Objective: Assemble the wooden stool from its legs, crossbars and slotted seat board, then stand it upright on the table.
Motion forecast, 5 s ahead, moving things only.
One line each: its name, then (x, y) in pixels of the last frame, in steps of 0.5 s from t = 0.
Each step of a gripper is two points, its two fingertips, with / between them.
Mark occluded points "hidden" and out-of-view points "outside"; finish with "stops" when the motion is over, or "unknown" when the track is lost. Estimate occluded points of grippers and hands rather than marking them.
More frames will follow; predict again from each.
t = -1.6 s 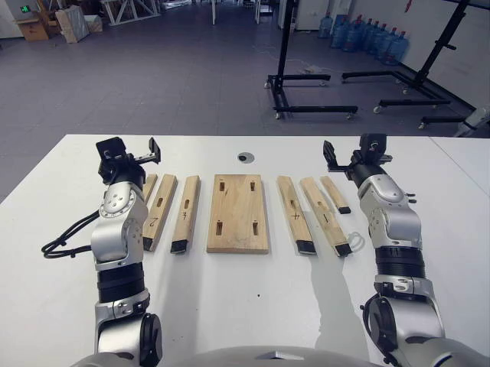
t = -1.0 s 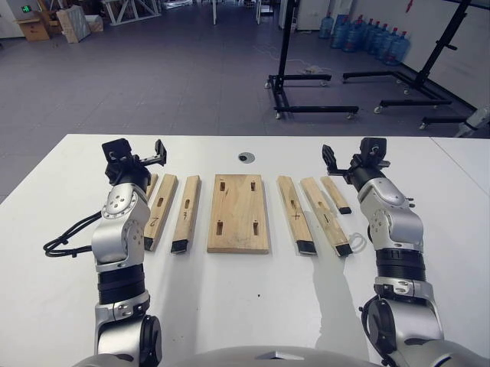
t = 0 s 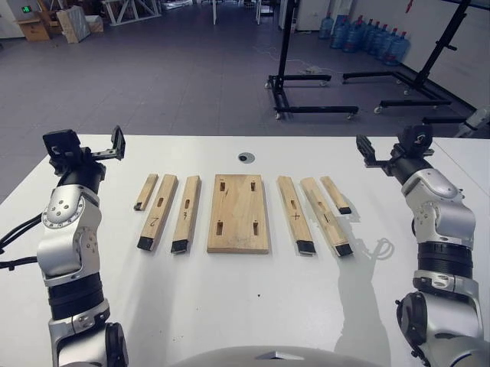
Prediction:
short wooden crossbar: (335, 195) (335, 195) (335, 195) (335, 195) (335, 195) (291, 159) (257, 144) (239, 159) (230, 164) (227, 165) (206, 165)
left gripper: (62, 132)/(118, 125) (92, 144)/(143, 138) (123, 156)/(168, 151) (132, 160)/(176, 155) (128, 158)/(171, 152) (184, 152)/(211, 140) (219, 147)/(236, 132) (222, 145)/(237, 130) (221, 147)/(234, 136) (220, 147)/(229, 140) (198, 147)/(207, 141)
right gripper: (358, 135)/(407, 132) (347, 159)/(390, 155) (335, 182)/(373, 178) (331, 194)/(359, 190) (332, 197)/(347, 193) (288, 165)/(301, 159) (255, 152)/(266, 144) (237, 169)/(247, 158) (229, 174)/(239, 163) (228, 176)/(238, 165) (234, 185)/(248, 169)

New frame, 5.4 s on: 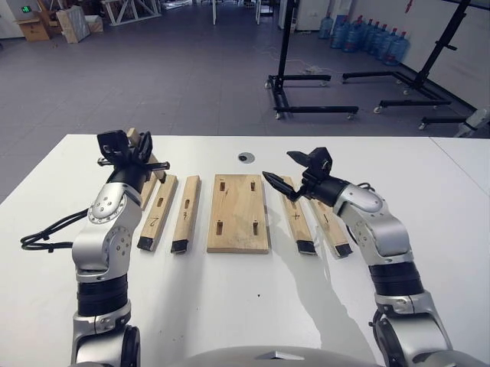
short wooden crossbar: (147, 155) (148, 170) (150, 183) (152, 184) (154, 186) stops
left gripper: (136, 135)/(149, 131) (139, 152)/(150, 150) (142, 168)/(153, 166) (144, 176)/(157, 174) (145, 184)/(162, 182) (127, 106)/(150, 105) (134, 97)/(157, 96) (117, 89)/(143, 86) (90, 90)/(128, 87) (125, 206)/(165, 208) (138, 217)/(170, 218)
right gripper: (263, 172)/(287, 152) (259, 173)/(285, 156) (256, 174)/(284, 159) (255, 175)/(283, 160) (254, 177)/(282, 161) (253, 177)/(281, 161) (253, 177)/(281, 162) (257, 174)/(285, 160) (271, 167)/(301, 155) (282, 169)/(313, 158) (276, 173)/(306, 161)

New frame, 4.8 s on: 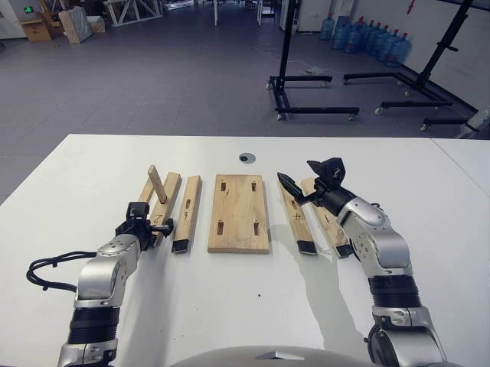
short wooden crossbar: (157, 184) (157, 184) (163, 164) (173, 131) (184, 104) (194, 111) (201, 117) (204, 119) (205, 120) (205, 121) (208, 123)
wooden leg marked 2: (162, 209) (165, 203) (182, 181) (208, 147) (233, 119) (241, 128) (248, 136) (251, 139) (253, 141) stops
left gripper: (132, 218)/(171, 219) (147, 216)/(170, 216) (170, 199)/(185, 198) (198, 171)/(211, 169) (223, 151)/(234, 148) (230, 161)/(241, 159) (235, 168)/(247, 167) (238, 171)/(249, 170) (239, 172)/(250, 172) stops
right gripper: (277, 173)/(308, 161) (273, 174)/(303, 162) (276, 149)/(305, 132) (283, 107)/(311, 83) (278, 85)/(302, 56) (262, 105)/(276, 77) (252, 106)/(265, 78) (243, 107)/(254, 79) (236, 107)/(247, 80) (237, 103)/(245, 83) (240, 102)/(244, 91)

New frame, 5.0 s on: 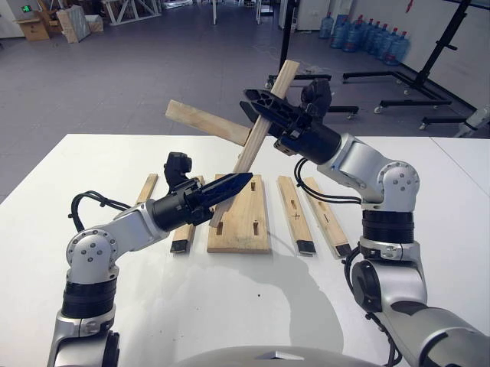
short wooden crossbar: (208, 123) (240, 121) (238, 129) (236, 138) (236, 145) (239, 146) (233, 152) (232, 153) (232, 155) (233, 158) (236, 160)
wooden leg marked 2: (255, 143) (278, 135) (275, 142) (272, 148) (271, 154) (272, 153) (266, 158) (265, 159) (266, 161) stops
left gripper: (238, 174)/(253, 174) (226, 161)/(241, 161) (223, 171)/(241, 169) (221, 180)/(242, 178) (220, 188)/(243, 185) (222, 188)/(245, 186) (225, 189)/(248, 188) (227, 192)/(250, 190) stops
right gripper: (240, 102)/(244, 91) (268, 105)/(266, 96) (263, 115)/(260, 115) (259, 124)/(253, 133) (255, 132)/(248, 148) (258, 133)/(251, 148) (251, 139)/(244, 155) (248, 140)/(242, 156) (249, 142)/(243, 158) (251, 144)/(246, 161) (252, 144)/(247, 160)

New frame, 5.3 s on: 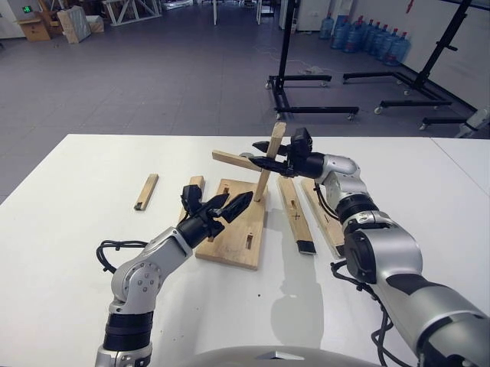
wooden leg marked 1: (325, 216) (325, 216) (325, 216) (325, 216) (325, 216) (324, 216) (330, 211) (362, 184) (257, 112) (215, 112) (208, 116)
left gripper: (229, 193)/(253, 192) (228, 193)/(252, 191) (204, 183)/(227, 178) (179, 173)/(202, 165) (153, 174)/(176, 162) (124, 191)/(148, 172) (102, 203)/(127, 179) (111, 191)/(140, 175) (178, 122)/(199, 116) (210, 96)/(204, 74) (220, 97)/(211, 74)
right gripper: (253, 144)/(248, 158) (258, 150)/(252, 159) (281, 159)/(284, 160) (303, 169)/(316, 161) (318, 185)/(337, 173) (322, 211)/(340, 204) (330, 227)/(349, 223) (359, 202)/(377, 198) (276, 156)/(290, 146) (243, 162)/(254, 150) (235, 166)/(246, 154)

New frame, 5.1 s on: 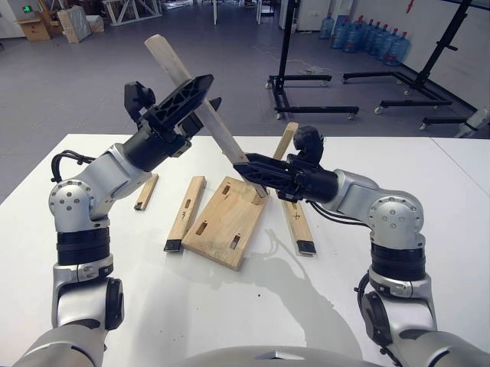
short wooden crossbar: (246, 158) (246, 158) (246, 158) (246, 158) (246, 158) (246, 158) (251, 158) (258, 158) stops
wooden leg marked 2: (275, 164) (275, 164) (275, 164) (275, 164) (275, 164) (275, 164) (280, 160) (287, 154) stops
slotted wooden seat board: (227, 222) (227, 222) (227, 222) (227, 222) (227, 222) (227, 222) (244, 223) (269, 223) stops
wooden leg marked 1: (207, 115) (205, 124) (203, 135) (173, 122) (160, 109) (158, 106) (161, 116) (166, 124) (170, 128) (186, 141) (202, 154)
left gripper: (221, 98)/(213, 76) (216, 98)/(210, 82) (209, 107)/(206, 96) (183, 102)/(188, 101) (173, 91)/(187, 96) (170, 88)/(184, 92) (172, 98)/(185, 100) (175, 106)/(189, 108) (178, 112)/(191, 115) (194, 125)/(205, 130) (211, 138)/(219, 146)
right gripper: (234, 166)/(245, 154) (238, 174)/(247, 161) (251, 188)/(253, 171) (259, 209)/(268, 183) (220, 238)/(235, 199) (210, 239)/(220, 195) (240, 244)/(235, 204) (277, 240)/(264, 201) (276, 223)/(269, 182) (275, 226)/(272, 186) (273, 229)/(275, 189)

